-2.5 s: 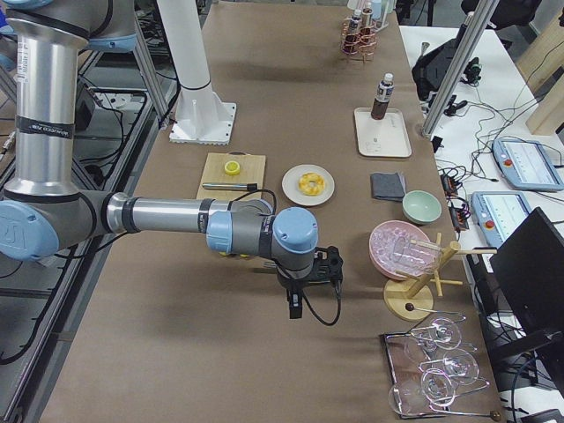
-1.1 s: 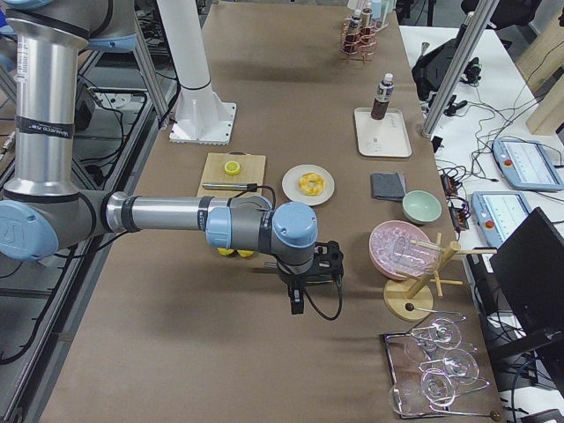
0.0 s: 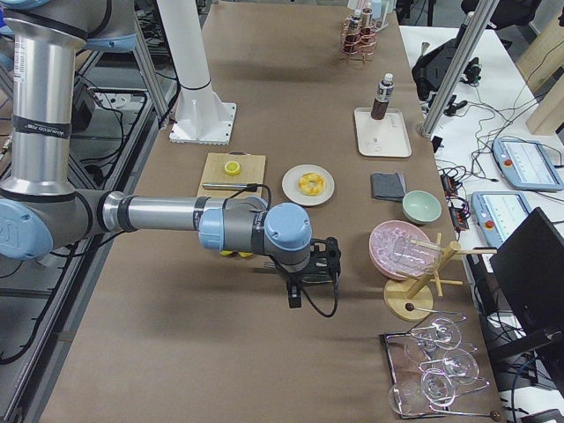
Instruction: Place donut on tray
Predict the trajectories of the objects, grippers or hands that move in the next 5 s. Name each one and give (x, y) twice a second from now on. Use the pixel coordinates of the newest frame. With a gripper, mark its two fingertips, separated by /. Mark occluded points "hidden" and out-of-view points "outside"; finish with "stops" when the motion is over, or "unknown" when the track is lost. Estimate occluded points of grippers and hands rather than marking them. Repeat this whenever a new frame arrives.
white round plate: (308, 185) (308, 185) (308, 185) (308, 185) (308, 185) (309, 182) (315, 174) (326, 161) (342, 150) (361, 140) (380, 131)
yellow glazed donut: (311, 184) hidden hidden hidden (311, 184) (312, 181) (318, 173) (329, 160) (345, 149) (364, 140) (383, 131)
black two-finger gripper: (295, 308)/(295, 302) (306, 268)/(306, 263) (314, 234)/(314, 229) (309, 225)/(309, 220) (305, 216)/(305, 210) (301, 209)/(301, 205) (303, 199)/(304, 196) (312, 186)/(314, 182) (327, 170)/(328, 167) (344, 155)/(346, 153) (361, 139)/(363, 138)

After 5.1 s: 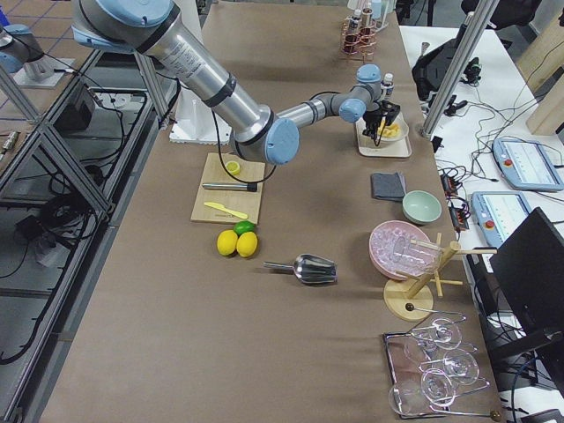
black two-finger gripper: (365, 135)/(368, 134) (364, 136)/(363, 133) (364, 144)/(362, 139) (359, 172)/(358, 168) (346, 231)/(345, 227) (332, 263)/(331, 258) (318, 287)/(317, 282) (308, 303)/(308, 298) (304, 306)/(304, 301) stops

